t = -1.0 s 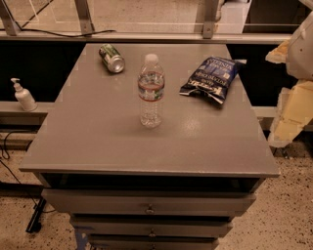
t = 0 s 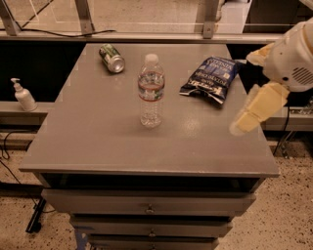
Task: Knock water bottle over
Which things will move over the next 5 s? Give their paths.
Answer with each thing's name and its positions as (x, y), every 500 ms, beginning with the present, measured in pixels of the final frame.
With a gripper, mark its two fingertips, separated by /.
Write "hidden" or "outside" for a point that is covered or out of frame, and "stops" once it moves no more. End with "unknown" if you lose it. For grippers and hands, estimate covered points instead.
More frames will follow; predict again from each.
clear plastic water bottle: (151, 92) (151, 92) (151, 92) (151, 92) (151, 92) (151, 92) (148, 87) (145, 81) (142, 78) (114, 92) (111, 95)
robot gripper: (235, 131)/(248, 58) (217, 122)/(234, 55) (198, 114)/(220, 52) (178, 109)/(204, 52) (153, 113)/(182, 58) (133, 113)/(164, 61) (130, 102)/(161, 54) (133, 90)/(163, 45) (137, 78)/(168, 33) (141, 73)/(174, 29) (150, 73)/(182, 27)

